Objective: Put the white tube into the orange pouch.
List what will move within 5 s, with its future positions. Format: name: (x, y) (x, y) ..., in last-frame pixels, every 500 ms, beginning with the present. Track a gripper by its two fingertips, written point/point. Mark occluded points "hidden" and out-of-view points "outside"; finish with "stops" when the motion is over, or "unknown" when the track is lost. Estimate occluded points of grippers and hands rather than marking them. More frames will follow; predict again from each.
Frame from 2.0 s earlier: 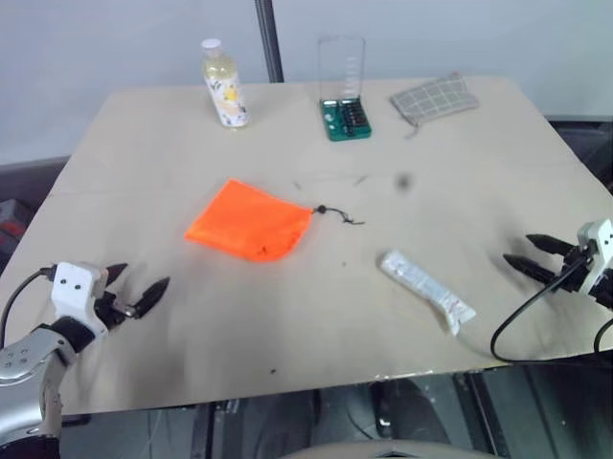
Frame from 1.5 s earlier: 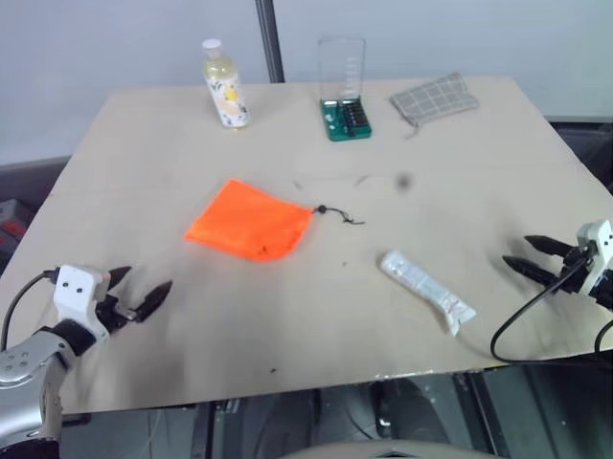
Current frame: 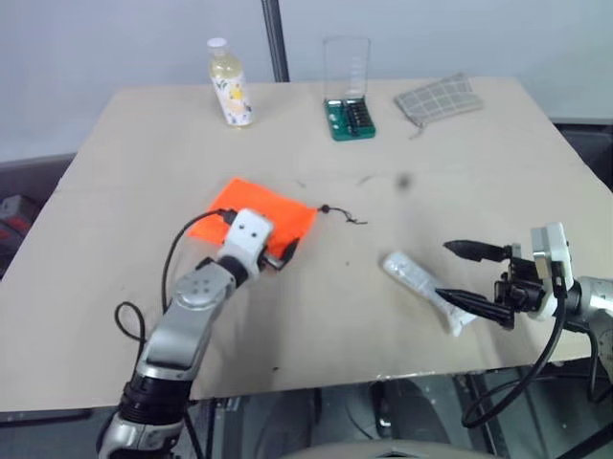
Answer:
orange drawstring pouch: (252, 221) (252, 220) (251, 217) (248, 215) (252, 214) (259, 219) (263, 222) (267, 224) (269, 228) (271, 230) (268, 234)
white tube: (426, 289) (426, 289) (430, 288) (435, 279) (358, 241) (335, 232) (321, 233) (307, 234) (293, 234) hidden hidden
left gripper: (265, 214)/(299, 239) (278, 224)/(284, 227) (270, 210)/(275, 213) (273, 208)/(278, 210) (281, 211)/(284, 214) (294, 223)/(298, 226) (295, 226)/(299, 228) (295, 228)/(300, 231) (298, 230)/(303, 233) (306, 243)/(311, 247) (312, 256)/(317, 259)
right gripper: (443, 245)/(435, 291) (444, 244)/(435, 289) (440, 266)/(426, 305) (444, 280)/(438, 292) (374, 244)/(369, 255) (329, 229)/(325, 241) (342, 225)/(335, 245) (355, 221)/(345, 250) (348, 209)/(337, 245) (363, 188)/(348, 222) (364, 174)/(341, 203)

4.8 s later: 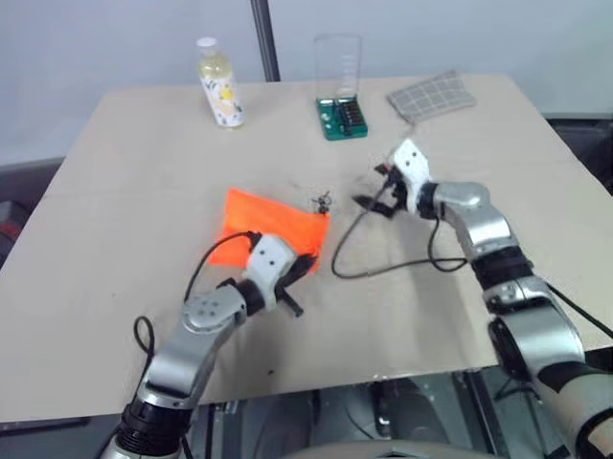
orange drawstring pouch: (269, 233) (267, 236) (265, 239) (266, 239) (266, 238) (276, 235) (314, 222) (338, 217) stops
left gripper: (311, 253)/(316, 256) (313, 260)/(318, 263) (315, 266)/(320, 270) (312, 267)/(317, 271) (309, 271)/(314, 275) (309, 269)/(315, 274) (307, 254)/(318, 265) (309, 225)/(330, 248) (328, 189)/(356, 217) (343, 177)/(369, 201) (348, 183)/(369, 200)
right gripper: (374, 168)/(351, 198) (349, 183)/(326, 211) (324, 196)/(302, 224) (308, 208)/(295, 226) (295, 214)/(292, 217) (310, 194)/(308, 198) (345, 181)/(342, 185) (360, 173)/(357, 177) (353, 175)/(350, 178) stops

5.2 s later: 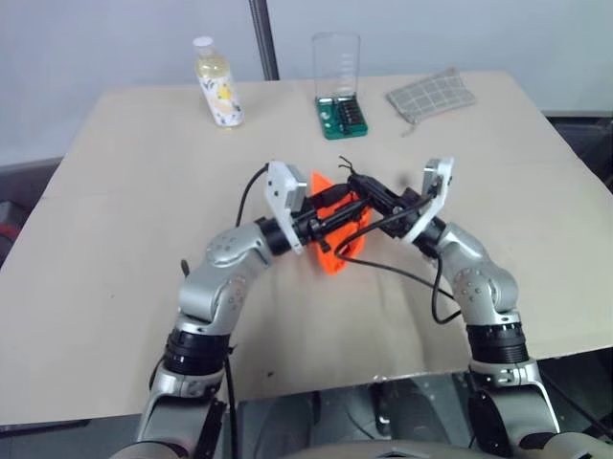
left gripper: (351, 186)/(369, 200) (334, 184)/(361, 211) (335, 173)/(363, 201) (347, 175)/(351, 179) (346, 174)/(350, 178) (340, 170)/(352, 187) (344, 175)/(348, 179) (348, 169)/(351, 173) (351, 156)/(355, 160) (351, 152)/(355, 156) (354, 140)/(358, 143)
right gripper: (351, 173)/(349, 178) (351, 171)/(348, 176) (350, 170)/(347, 175) (351, 171)/(349, 176) (351, 173)/(348, 177) (350, 174)/(346, 179) (351, 175)/(347, 180) (351, 181)/(339, 196) (347, 184)/(338, 196) (344, 181)/(338, 191) (342, 178)/(337, 186)

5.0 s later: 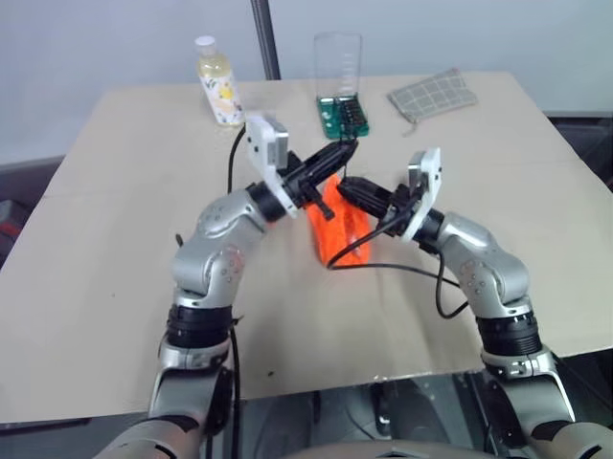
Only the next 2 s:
orange drawstring pouch: (339, 222) (331, 213) (322, 204) (324, 212) (368, 260)
left gripper: (354, 140)/(358, 143) (319, 89)/(343, 95) (284, 38)/(328, 46) (238, 55)/(285, 67) (185, 200)/(227, 210)
right gripper: (342, 178)/(337, 186) (361, 187)/(354, 198) (381, 196)/(372, 210) (401, 209)/(390, 225) (438, 233)/(425, 249)

